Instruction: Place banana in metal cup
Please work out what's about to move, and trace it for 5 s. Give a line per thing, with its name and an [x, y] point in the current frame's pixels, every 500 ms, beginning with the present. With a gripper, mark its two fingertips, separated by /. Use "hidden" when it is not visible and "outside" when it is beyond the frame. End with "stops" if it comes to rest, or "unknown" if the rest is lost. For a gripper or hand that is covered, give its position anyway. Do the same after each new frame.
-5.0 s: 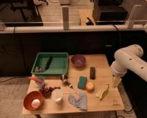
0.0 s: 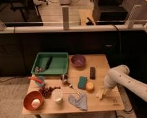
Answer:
yellow banana: [103, 93] [100, 90] [97, 88] [94, 86] [91, 83] [88, 81] [86, 79] [83, 76] [80, 74] [77, 72] [74, 69]
robot's right gripper: [104, 94]/[101, 82] [100, 91]/[99, 86] [98, 86]/[98, 85] [95, 82]/[94, 80] [91, 77]/[90, 75] [87, 72]/[86, 71] [83, 69]/[83, 68] [79, 67]/[79, 66] [75, 67]/[75, 66] [73, 68]/[72, 67] [71, 68]/[71, 67]

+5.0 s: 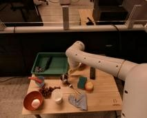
yellow banana: [74, 69] [73, 69] [72, 69] [71, 68] [70, 68] [69, 67] [68, 67] [67, 67] [66, 66] [65, 66] [64, 65]
robot's right gripper: [71, 68]/[71, 67] [70, 68]/[69, 67] [69, 68]/[68, 67] [68, 67]/[68, 66] [67, 67]/[67, 66] [67, 66]/[66, 65] [66, 66]/[65, 65] [65, 65]/[64, 64] [64, 65]/[63, 63] [63, 64]/[62, 63] [62, 64]/[61, 63]

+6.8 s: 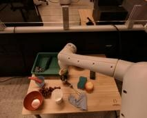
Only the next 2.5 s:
yellow banana: [64, 70] [65, 72] [65, 72] [63, 72] [62, 73] [62, 73]
robot's right gripper: [62, 68]/[61, 68] [64, 69]/[63, 68] [64, 69]/[63, 68] [62, 69]/[61, 69] [60, 71]/[60, 70] [60, 72]/[60, 71]

